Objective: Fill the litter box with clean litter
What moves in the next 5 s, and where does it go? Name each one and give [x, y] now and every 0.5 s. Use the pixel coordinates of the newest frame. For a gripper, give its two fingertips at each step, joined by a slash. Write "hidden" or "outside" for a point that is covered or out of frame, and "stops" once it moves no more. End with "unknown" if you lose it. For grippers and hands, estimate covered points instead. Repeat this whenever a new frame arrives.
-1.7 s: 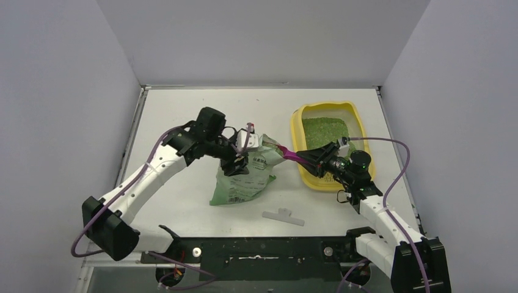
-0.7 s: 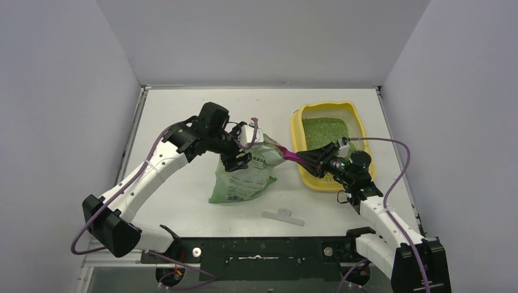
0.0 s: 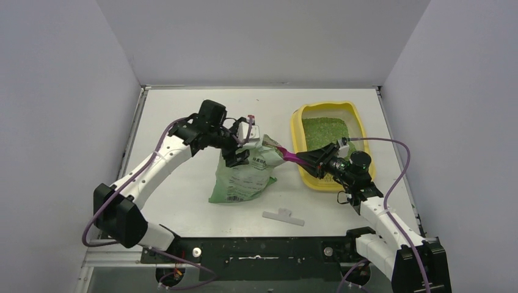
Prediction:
green litter bag: [245, 172] [245, 173] [250, 169] [255, 165] [256, 164] [255, 163] stops
magenta scoop: [285, 153] [286, 156] [289, 160] [292, 162] [293, 158] [291, 156] [289, 153] [287, 152] [289, 150] [294, 149] [298, 149]
robot's left gripper: [247, 143]/[249, 162] [250, 160]/[250, 161] [256, 152]/[256, 154] [256, 157]/[255, 159] [253, 153]/[253, 154] [251, 151]/[251, 152] stops
robot's right gripper: [296, 155]/[296, 159] [297, 156]/[296, 160] [303, 159]/[302, 163] [304, 161]/[302, 166] [305, 159]/[304, 163] [306, 155]/[305, 160] [297, 152]/[296, 156] [297, 151]/[296, 155] [305, 149]/[303, 153] [311, 150]/[309, 155] [316, 151]/[314, 156]

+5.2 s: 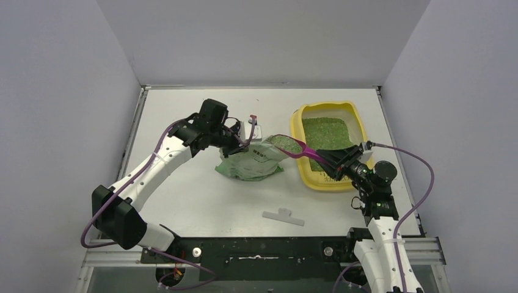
magenta scoop: [299, 149] [314, 140] [329, 131] [339, 136] [346, 144] [338, 135] [334, 121] [337, 122] [347, 125] [348, 138] [340, 152]
robot's left gripper: [248, 149]/[249, 150] [249, 148]/[249, 149] [248, 150]/[248, 152] [249, 152]/[249, 157] [242, 143]/[249, 164] [234, 133]/[246, 156] stops
robot's right gripper: [317, 151]/[316, 156] [325, 143]/[323, 148] [343, 134]/[341, 138] [358, 140]/[356, 146] [358, 144]/[358, 150] [348, 133]/[349, 139] [343, 118]/[344, 123] [345, 119]/[346, 125] [356, 122]/[357, 128] [357, 136]/[358, 142] [348, 154]/[349, 160]

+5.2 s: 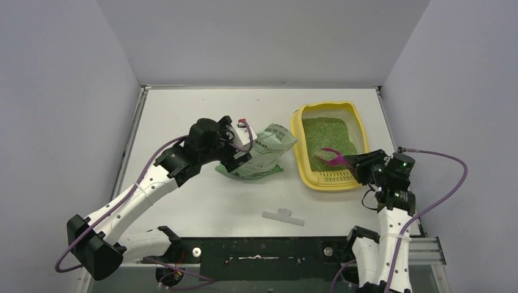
magenta scoop: [336, 159] [337, 162] [339, 165] [341, 175] [353, 172] [354, 160] [342, 124] [335, 118] [330, 122] [323, 126] [308, 128]
robot's left gripper: [232, 133]/[245, 157] [231, 133]/[244, 156] [231, 133]/[244, 156] [231, 133]/[244, 157] [231, 133]/[244, 157] [231, 133]/[245, 157] [234, 117]/[248, 143] [226, 118]/[241, 139] [225, 113]/[241, 133] [227, 110]/[240, 131] [231, 114]/[241, 136]
robot's right gripper: [345, 157]/[347, 163] [348, 145]/[349, 150] [347, 152]/[349, 158] [350, 174]/[354, 180] [371, 175]/[376, 180] [362, 157]/[366, 162] [342, 116]/[347, 119] [338, 107]/[343, 110] [340, 112]/[346, 115] [332, 127]/[336, 130] [323, 125]/[326, 128]

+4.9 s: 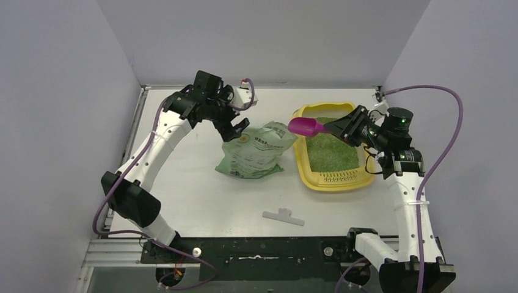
green litter bag: [255, 151] [254, 151] [253, 152] [252, 156] [251, 159] [249, 160] [247, 159] [244, 160] [247, 162] [254, 165] [253, 164]
magenta scoop: [310, 127] [298, 134] [285, 135] hidden hidden hidden hidden hidden hidden hidden hidden
robot's left gripper: [230, 113]/[241, 136] [231, 121]/[240, 141] [234, 138]/[235, 143] [237, 149]/[238, 150] [235, 153]/[235, 154] [218, 144]/[230, 159] [233, 154]/[233, 155] [229, 158]/[230, 159] [233, 157]/[234, 158] [233, 150]/[242, 163] [196, 151]/[217, 151]
robot's right gripper: [325, 126]/[328, 129] [310, 130]/[314, 132] [290, 132]/[294, 134] [279, 142]/[285, 143] [270, 151]/[275, 152] [267, 151]/[273, 152] [266, 144]/[272, 144] [255, 153]/[260, 153] [259, 152]/[265, 153] [267, 157]/[273, 157] [267, 155]/[272, 156]

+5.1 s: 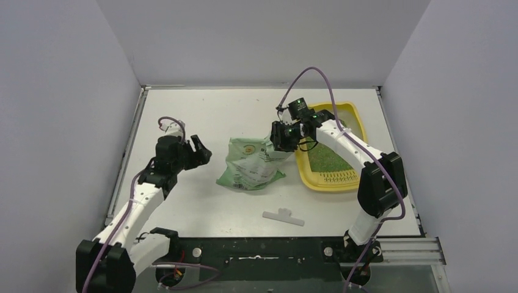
green litter bag: [253, 164] [251, 165] [250, 165] [249, 164] [249, 164] [247, 163] [243, 166] [238, 168] stops
robot's left gripper: [195, 156]/[210, 152] [218, 173]/[223, 170] [209, 177]/[216, 172] [218, 181]/[224, 177] [214, 171]/[220, 167] [224, 169]/[226, 167] [224, 168]/[226, 166] [205, 154]/[212, 149] [217, 128]/[229, 140] [231, 131]/[238, 154] [231, 148]/[233, 158]
robot's right gripper: [266, 155]/[272, 156] [265, 157]/[270, 157] [264, 157]/[269, 158] [264, 157]/[269, 158] [264, 158]/[269, 158] [259, 157]/[263, 158] [252, 157]/[257, 159] [249, 159]/[252, 162] stops

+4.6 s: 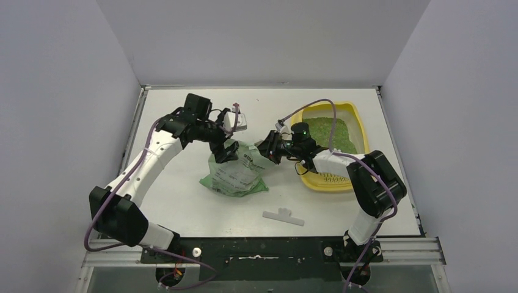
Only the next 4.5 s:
green litter bag: [236, 168] [238, 169] [240, 169] [242, 169] [241, 172] [241, 174] stops
magenta scoop: hidden hidden hidden [269, 149] [275, 151] [279, 154] [282, 155] [279, 157] [284, 157] [286, 158]
robot's left gripper: [233, 135]/[238, 158] [232, 153]/[232, 155] [232, 154]/[233, 155] [231, 152]/[232, 153] [228, 157]/[228, 158] [228, 163]/[229, 164] [230, 165]/[231, 167] stops
robot's right gripper: [248, 156]/[251, 159] [250, 155]/[252, 158] [261, 151]/[262, 154] [275, 144]/[276, 148] [283, 146]/[284, 150] [290, 150]/[290, 154] [293, 151]/[293, 155] [286, 153]/[286, 157] [298, 153]/[297, 157] [300, 154]/[299, 158]

